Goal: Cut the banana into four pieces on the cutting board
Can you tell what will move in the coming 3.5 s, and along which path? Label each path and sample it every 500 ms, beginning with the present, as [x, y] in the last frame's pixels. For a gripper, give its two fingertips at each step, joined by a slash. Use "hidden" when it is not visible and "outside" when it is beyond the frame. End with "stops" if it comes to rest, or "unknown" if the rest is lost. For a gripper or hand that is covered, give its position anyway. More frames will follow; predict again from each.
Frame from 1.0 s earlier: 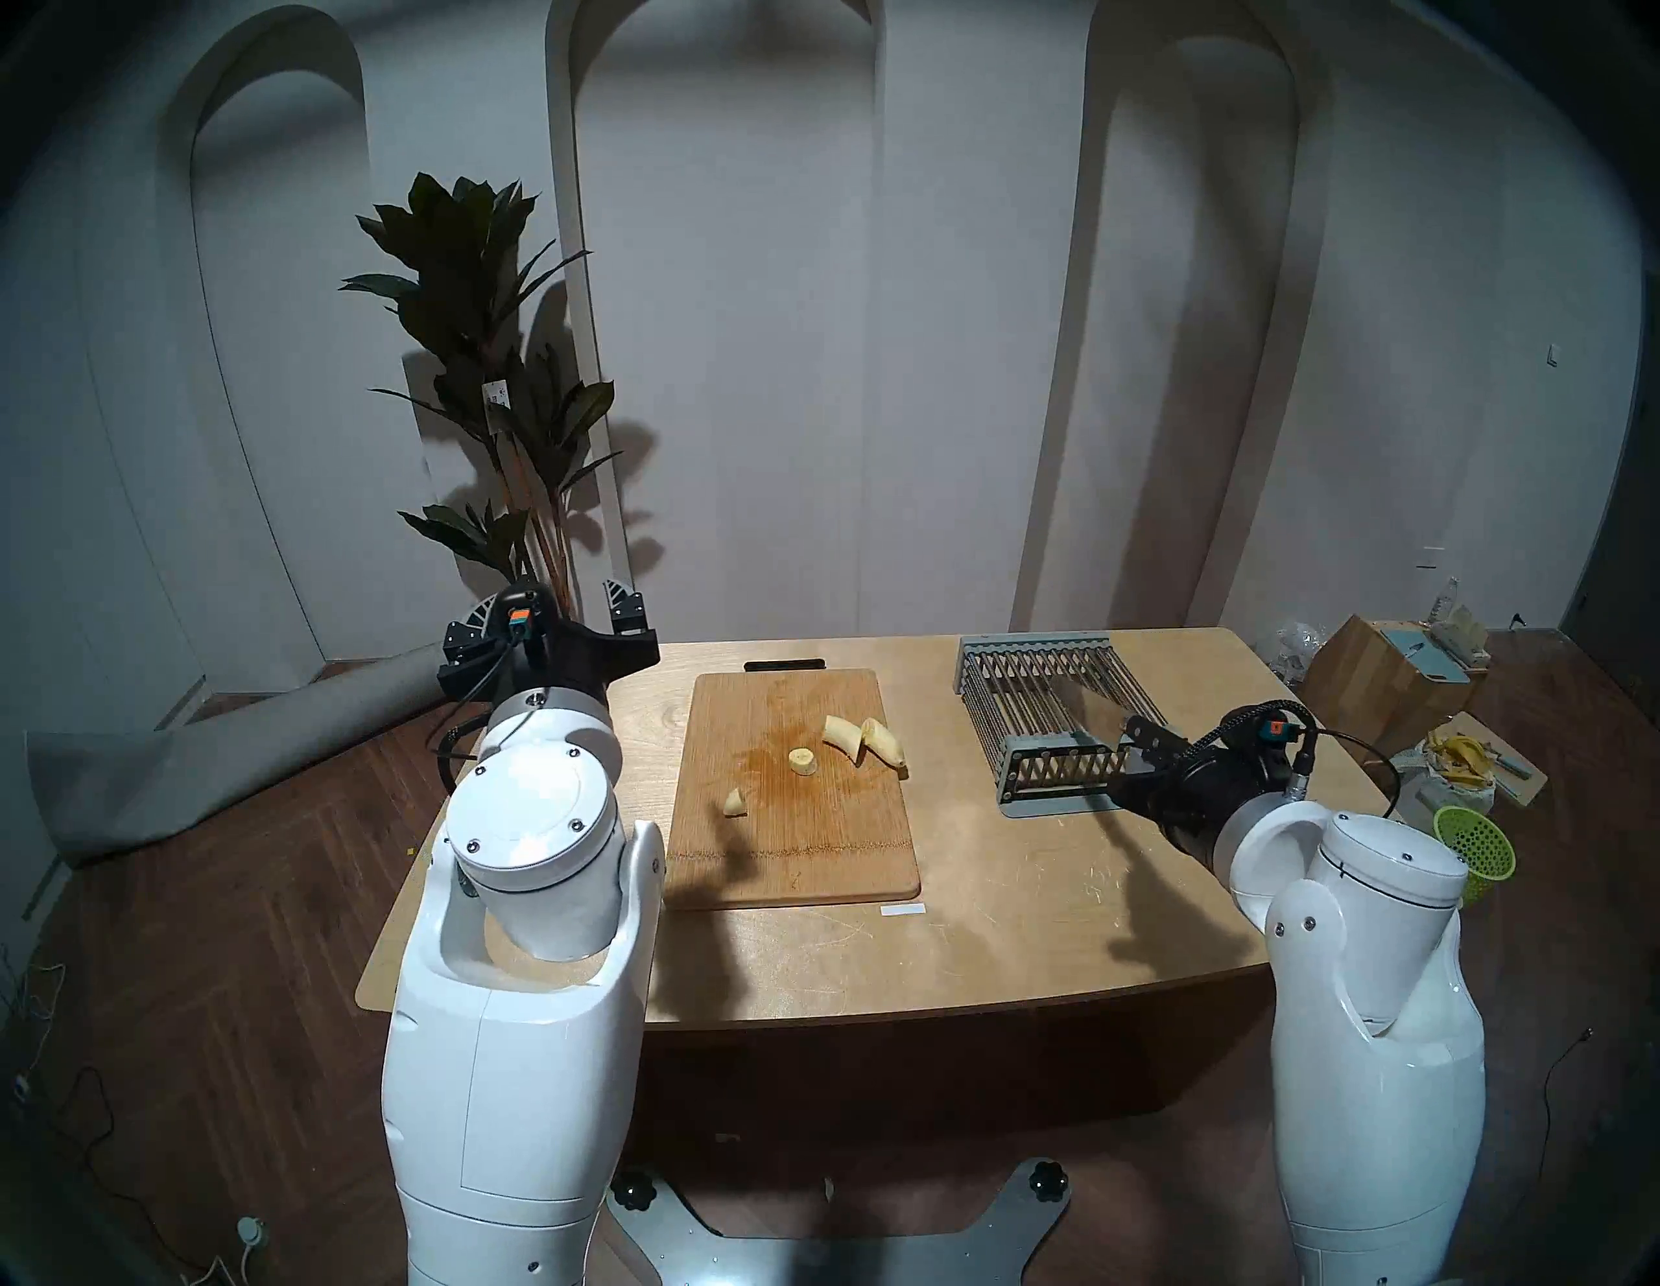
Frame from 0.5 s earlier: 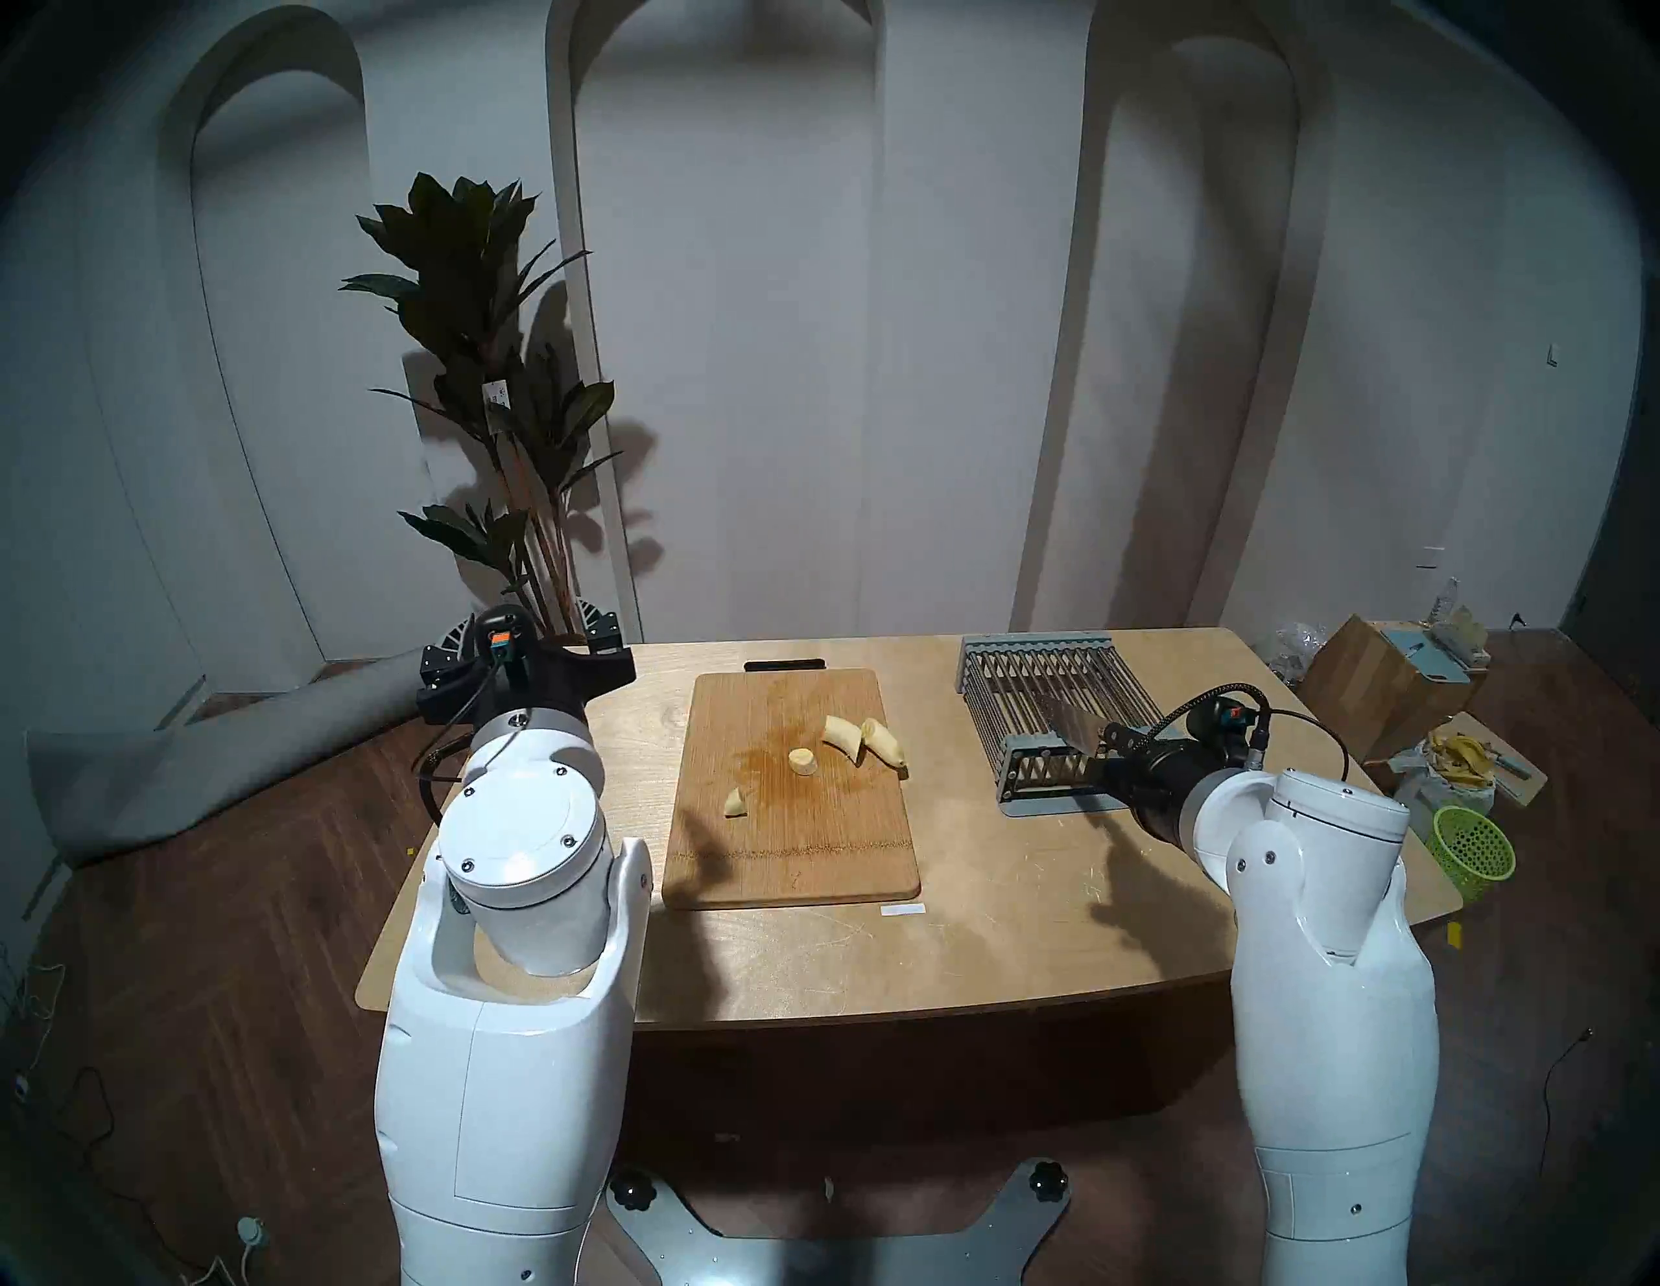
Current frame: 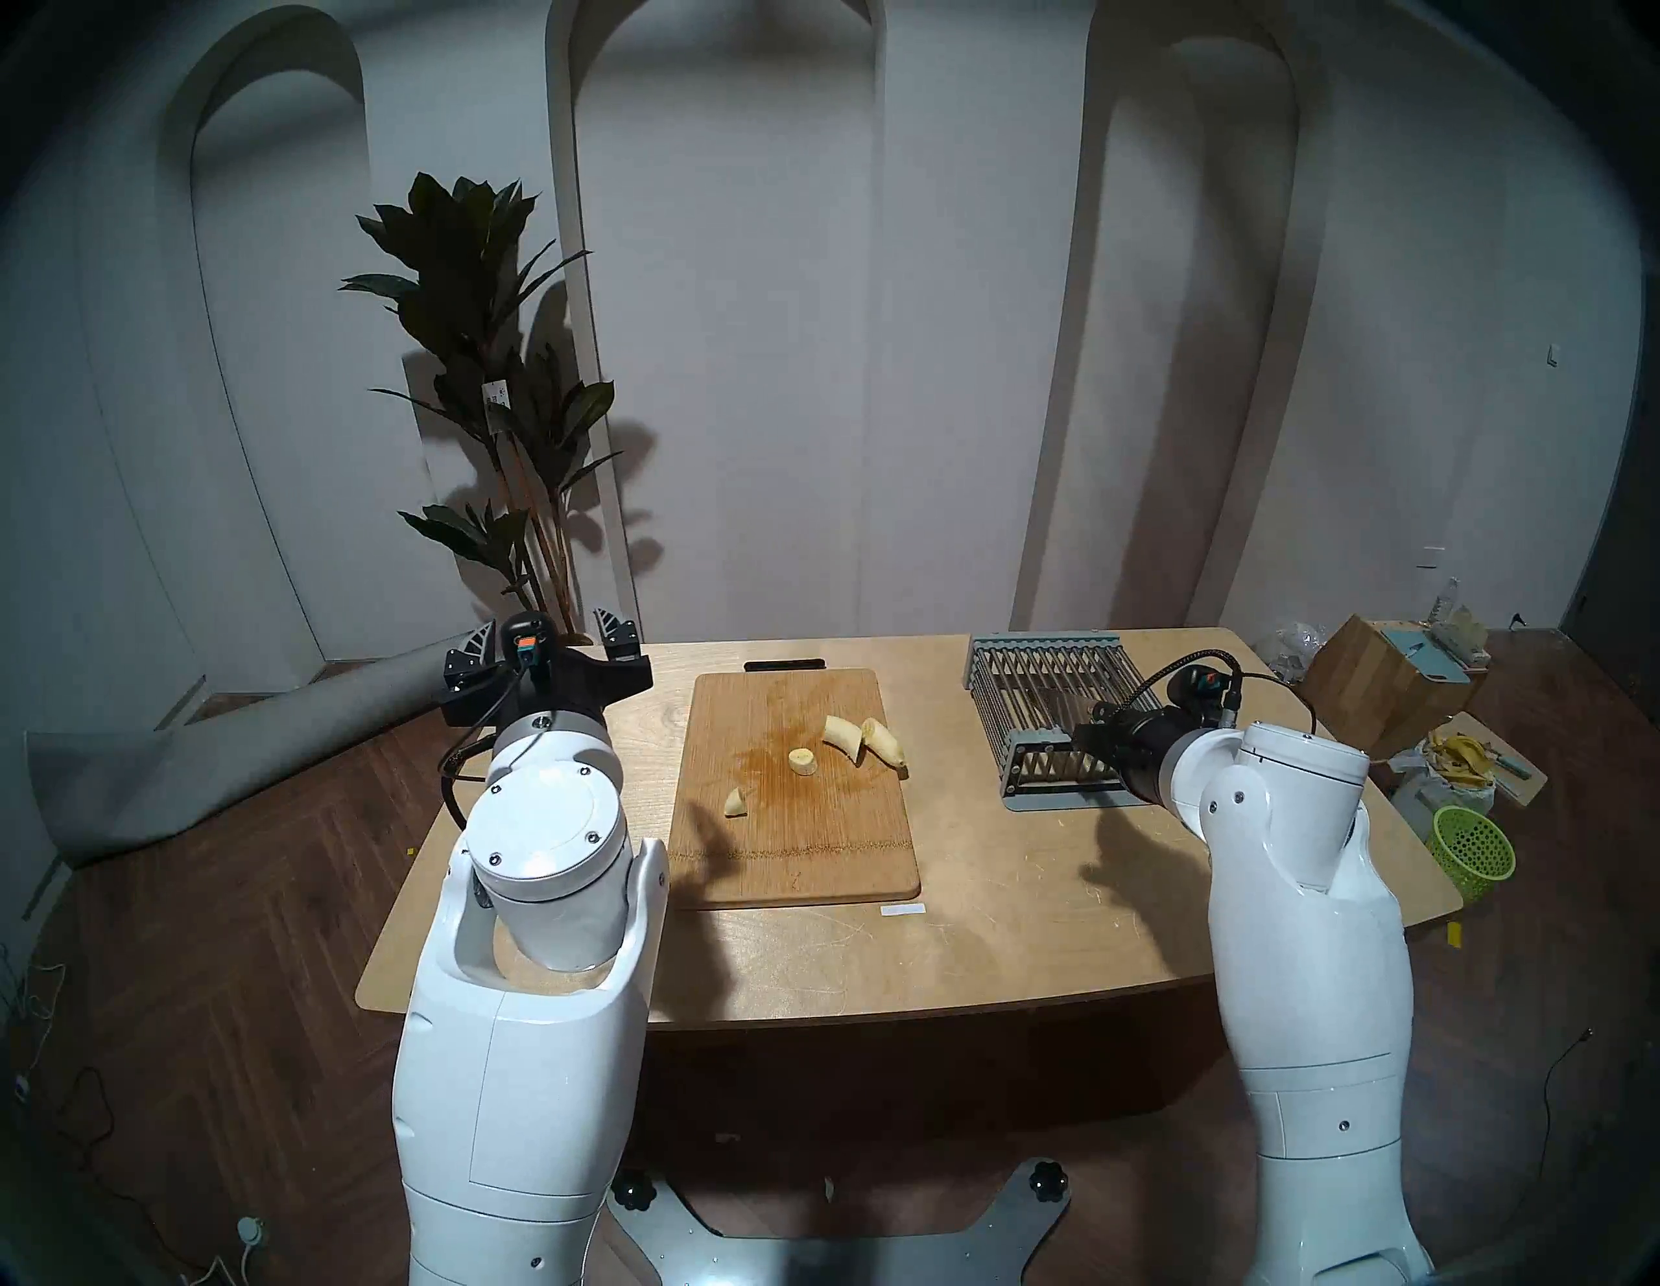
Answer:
black-handled knife: [1069, 739] [1082, 724] [1096, 714] [1106, 710] stops
robot's left gripper: [488, 629]/[583, 614] [491, 629]/[585, 614] [487, 626]/[579, 610] [485, 623]/[578, 605] [486, 624]/[580, 606] [485, 620]/[581, 601] [457, 608]/[560, 583] [449, 647]/[549, 627]
robot's right gripper: [1103, 731]/[1084, 726] [1094, 707]/[1075, 704] [1084, 702]/[1065, 701] [1093, 703]/[1075, 702] [1130, 730]/[1063, 726] [1141, 610]/[1071, 598] [1121, 554]/[1044, 546] [1128, 637]/[1043, 639]

